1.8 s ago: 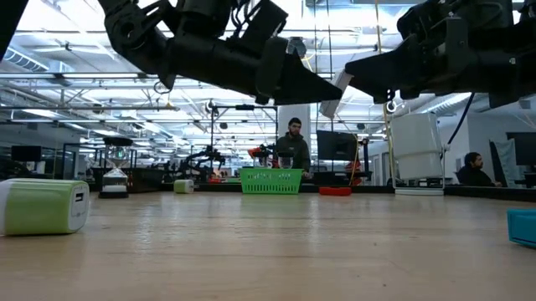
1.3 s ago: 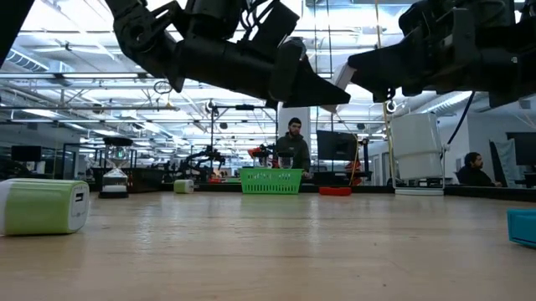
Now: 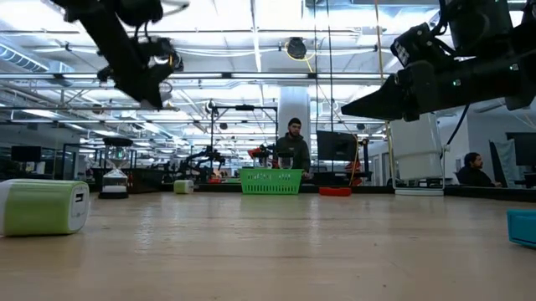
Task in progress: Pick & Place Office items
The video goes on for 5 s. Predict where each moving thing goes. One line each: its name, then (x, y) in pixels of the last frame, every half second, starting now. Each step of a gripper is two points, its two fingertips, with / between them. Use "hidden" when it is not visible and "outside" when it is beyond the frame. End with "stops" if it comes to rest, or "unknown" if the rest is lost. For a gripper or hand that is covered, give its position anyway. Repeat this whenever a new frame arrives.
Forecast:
white digital timer: (156, 100) (127, 156) hidden hidden hidden hidden hidden hidden hidden hidden hidden
hourglass with black ends: (116, 168) (116, 168) (116, 168) (116, 168) (116, 168) (116, 168) (116, 168) (116, 168) (116, 168) (147, 159) (179, 151)
robot's left gripper: (153, 107)/(162, 109) (127, 158)/(137, 160) (126, 170)/(138, 173) (124, 173)/(140, 178) (127, 146)/(136, 149) (149, 135)/(149, 135) (125, 127)/(127, 126) (124, 128)/(134, 124) (116, 147)/(123, 146) (116, 159)/(121, 160) (152, 134)/(157, 133)

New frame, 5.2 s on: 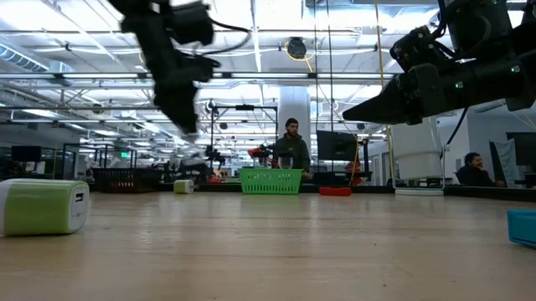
hourglass with black ends: (192, 147) (215, 158) (237, 168) (243, 170) (244, 165) (247, 145) (249, 148) (251, 151) (251, 152) (251, 152) (255, 170)
robot's left gripper: (188, 136)/(194, 134) (238, 152)/(243, 152) (240, 154)/(247, 154) (241, 152)/(250, 152) (244, 153)/(250, 154) (244, 130)/(251, 129) (246, 128)/(254, 127) (246, 137)/(255, 137) (247, 138)/(256, 137) (246, 138)/(256, 137) (245, 156)/(256, 156)

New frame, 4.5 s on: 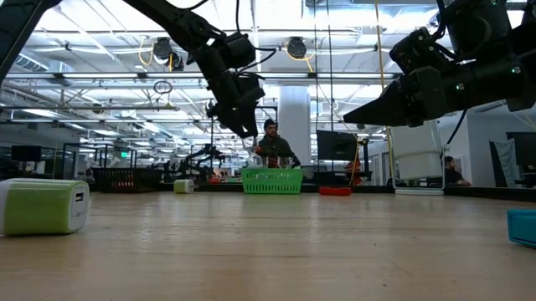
hourglass with black ends: (251, 152) (255, 170) stops
red digital timer: (335, 191) (335, 191) (335, 191) (335, 191) (335, 191) (335, 191) (335, 191) (335, 191) (333, 188) (324, 173) (312, 152)
robot's left gripper: (246, 138)/(256, 137) (245, 156)/(256, 156) (238, 143)/(251, 143) (233, 112)/(237, 112) (240, 103)/(240, 103) (236, 97)/(236, 96) (242, 119)/(242, 119) (250, 130)/(250, 130) (250, 131)/(250, 131) (250, 131)/(251, 130) (263, 142)/(266, 125)
robot's right gripper: (346, 116)/(346, 116) (346, 115)/(346, 115) (346, 116)/(346, 116) (346, 117)/(346, 117) (347, 118)/(347, 118) (353, 157)/(354, 157) (347, 162)/(357, 163) (336, 184)/(353, 184) (341, 189)/(351, 189) (345, 183)/(353, 180) (323, 152)/(327, 145)

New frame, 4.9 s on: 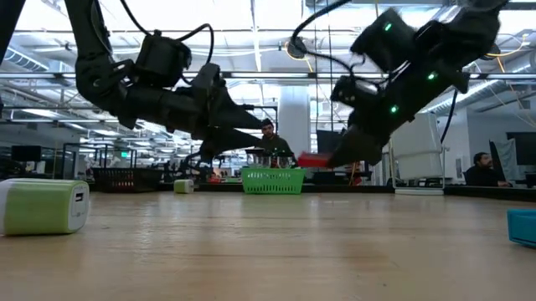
red digital timer: (317, 161) (293, 120) (281, 124) (279, 124) (276, 131) (216, 114) (142, 137) (130, 158) hidden hidden hidden
robot's left gripper: (262, 142)/(264, 127) (269, 135)/(275, 112) (273, 130)/(277, 113) (275, 125)/(276, 119) (272, 130)/(273, 126) (215, 107)/(218, 105) (138, 131)/(143, 131) (127, 154)/(132, 154) (131, 156)/(136, 157) (128, 158)/(136, 160) (126, 148)/(140, 151)
robot's right gripper: (330, 163)/(334, 157) (307, 128)/(310, 121) (295, 130)/(298, 122) (293, 128)/(297, 120) (303, 109)/(314, 92) (344, 121)/(350, 112) (342, 115)/(344, 113) stops

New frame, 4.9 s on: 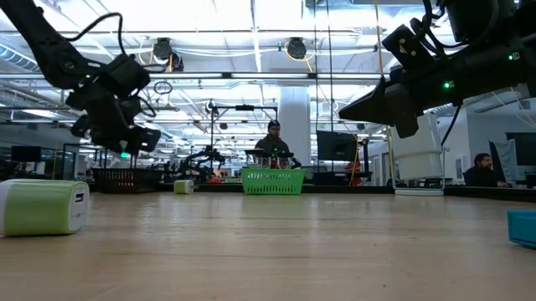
robot's left gripper: (124, 153)/(139, 157) (153, 134)/(159, 134) (187, 115)/(187, 115) (185, 106)/(185, 105) (189, 112)/(188, 112) (203, 85)/(203, 83) (206, 69)/(205, 64) (203, 58)/(201, 52) (156, 68)/(155, 67) (173, 45)/(163, 24) (125, 94)/(90, 62)
robot's right gripper: (342, 113)/(343, 112) (340, 116)/(340, 116) (337, 122)/(337, 122) stops

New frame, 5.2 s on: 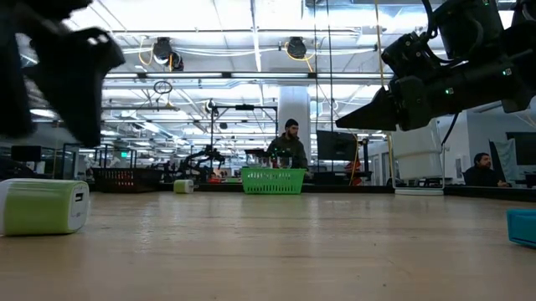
green and white USB charger: (40, 207) (40, 207) (43, 206) (67, 202) (99, 197) (101, 199) (104, 198) (111, 195) (183, 170) (267, 140) (274, 124)
robot's left gripper: (101, 142)/(32, 128) (74, 175)/(12, 179) (54, 200)/(3, 211) (79, 187)/(65, 192) (100, 186)/(93, 195) (102, 205)/(84, 217) (116, 200)/(93, 216) (96, 205)/(71, 216) (194, 211)/(181, 221) (275, 148)/(271, 146) (282, 137)/(279, 134)
robot's right gripper: (339, 122)/(339, 122) (339, 122)/(339, 122) (339, 122)/(339, 122) (339, 122)/(339, 122) (339, 122)/(339, 122) (339, 122)/(339, 122) (339, 122)/(339, 122) (339, 122)/(339, 122) (339, 122)/(339, 122) (335, 104)/(335, 104) (317, 129)/(316, 126)

